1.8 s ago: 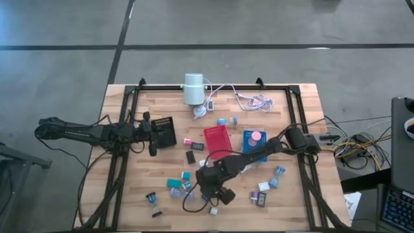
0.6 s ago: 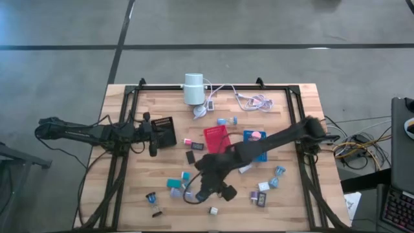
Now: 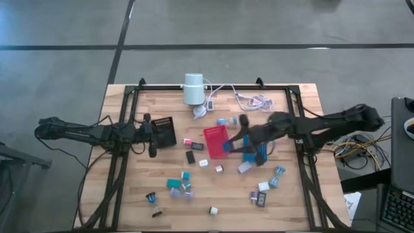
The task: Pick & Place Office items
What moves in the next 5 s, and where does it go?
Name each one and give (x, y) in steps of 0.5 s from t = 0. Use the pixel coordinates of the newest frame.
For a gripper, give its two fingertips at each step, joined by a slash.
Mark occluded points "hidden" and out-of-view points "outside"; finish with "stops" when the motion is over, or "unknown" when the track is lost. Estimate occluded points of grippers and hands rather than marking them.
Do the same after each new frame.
blue rectangular stamp: (227, 146) (241, 127) (252, 121) (259, 122) (259, 122) (252, 122) (237, 123) (223, 127) (221, 131) (219, 135) (217, 139)
robot's left gripper: (170, 133)/(170, 133) (167, 126)/(167, 126) (165, 117)/(165, 117) (161, 111)/(161, 111) stops
robot's right gripper: (231, 148)/(229, 141) (243, 131)/(242, 125) (252, 126)/(253, 120) (259, 126)/(259, 120) (257, 127)/(258, 120) (252, 127)/(252, 122) (238, 129)/(239, 123) (226, 132)/(227, 126) (220, 138)/(220, 133) (219, 143)/(219, 138) (219, 143)/(219, 133)

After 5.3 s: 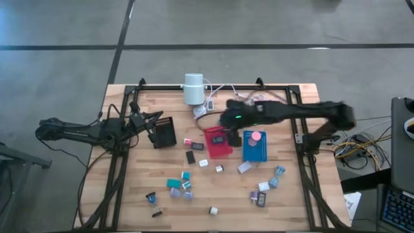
robot's left gripper: (163, 112)/(163, 112) (163, 112)/(163, 112) (163, 111)/(163, 111) (163, 111)/(163, 111) (164, 113)/(165, 113) (177, 112)/(177, 112) (187, 131)/(186, 135) (192, 131)/(189, 144) (190, 134)/(188, 146) (189, 136)/(186, 147) (190, 137)/(187, 147)
robot's right gripper: (220, 131)/(220, 122) (243, 122)/(243, 121) (252, 128)/(252, 128) (260, 132)/(260, 132) stops

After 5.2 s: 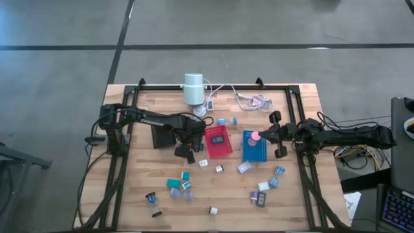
small pink stamp: hidden hidden hidden (168, 128) (162, 124) (164, 125) (160, 117) (159, 116) hidden hidden hidden
robot's left gripper: (190, 138)/(187, 147) (187, 139)/(186, 143) (187, 131)/(186, 136) (170, 126)/(170, 131) (164, 122)/(165, 127) (165, 124)/(166, 128) (161, 116)/(162, 120) (160, 115)/(163, 119) (162, 122)/(163, 126) (164, 126)/(165, 130) (165, 126)/(167, 130)

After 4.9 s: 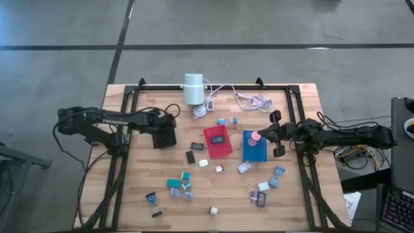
robot's left gripper: (165, 126)/(166, 130) (165, 126)/(167, 130) (164, 120)/(169, 130) (175, 109)/(178, 121) (173, 112)/(174, 118) (173, 119)/(173, 119) stops
robot's right gripper: (258, 132)/(258, 132) (258, 132)/(258, 132) (258, 132)/(258, 132) (258, 132)/(258, 132) (258, 129)/(258, 129) (258, 129)/(258, 129) (258, 129)/(258, 129) (258, 129)/(258, 129) (257, 129)/(257, 129) (257, 124)/(257, 124) (245, 122)/(245, 122)

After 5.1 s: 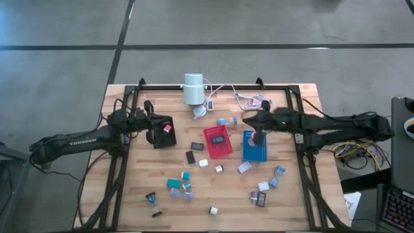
light blue hourglass: (227, 121) (227, 121) (227, 121) (227, 121) (227, 121) (224, 116) (223, 112) (231, 123) (233, 125) (224, 131) (214, 137)
robot's left gripper: (170, 118)/(170, 118) (170, 118)/(170, 118) (170, 118)/(170, 118) (171, 118)/(171, 118) (171, 118)/(171, 119) (171, 118)/(171, 119) (171, 119)/(171, 119) (171, 119)/(171, 119) (173, 122)/(173, 122) (180, 123)/(180, 125) (196, 116)/(196, 128)
robot's right gripper: (242, 121)/(242, 121) (234, 122)/(234, 120) (233, 124)/(231, 115) (232, 127)/(230, 118) (234, 127)/(233, 121) (233, 121)/(232, 114) (225, 121)/(224, 113) (230, 135)/(229, 127) (233, 128)/(235, 121) (227, 138)/(227, 130) (221, 141)/(221, 134)

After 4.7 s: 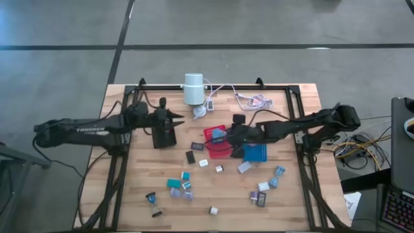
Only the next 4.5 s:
light blue hourglass: (219, 135) (211, 138) (212, 137) (212, 137) (211, 137) (207, 136) (199, 134) (190, 132) (181, 133) (172, 136)
robot's left gripper: (185, 117)/(186, 122) (203, 120)/(201, 136) (209, 126)/(207, 142) (212, 129)/(209, 145) (212, 132)/(211, 142) (211, 134)/(209, 141) (208, 130)/(207, 138) (185, 127)/(185, 135) (169, 130)/(169, 139) (164, 133)/(163, 142)
robot's right gripper: (225, 140)/(225, 132) (219, 142)/(219, 135) (219, 142)/(219, 134) (219, 141)/(219, 134) (218, 141)/(218, 134) (218, 142)/(218, 132) (219, 140)/(220, 130) (225, 140)/(226, 129) (243, 142)/(243, 136) (253, 138)/(253, 138)

